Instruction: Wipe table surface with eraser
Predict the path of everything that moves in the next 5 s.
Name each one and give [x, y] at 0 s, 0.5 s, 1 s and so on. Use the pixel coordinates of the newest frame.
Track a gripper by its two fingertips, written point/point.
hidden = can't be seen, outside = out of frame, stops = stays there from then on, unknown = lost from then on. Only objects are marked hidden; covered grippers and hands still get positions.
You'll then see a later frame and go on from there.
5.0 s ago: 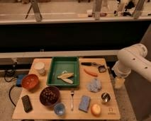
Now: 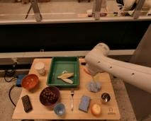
robot's right gripper: [94, 83]/[85, 68] [87, 84]/[77, 70] [84, 86]/[73, 72] [80, 87]/[70, 75] [76, 85]/[70, 78] [76, 85]/[71, 79] [73, 88]/[65, 80] [75, 91]/[63, 79] [71, 92]/[58, 81] [67, 92]/[53, 83] [65, 92]/[51, 84]

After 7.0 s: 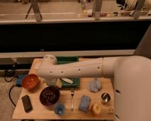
robot's right gripper: [59, 87]/[42, 84] [52, 86]/[34, 89] [45, 88]/[27, 93] [38, 92]/[19, 100] [35, 95]/[16, 105] [33, 97]/[14, 107] [33, 98]/[15, 109] [32, 99]/[16, 108] [29, 101]/[20, 106] [29, 99]/[21, 104] [29, 96]/[11, 108]

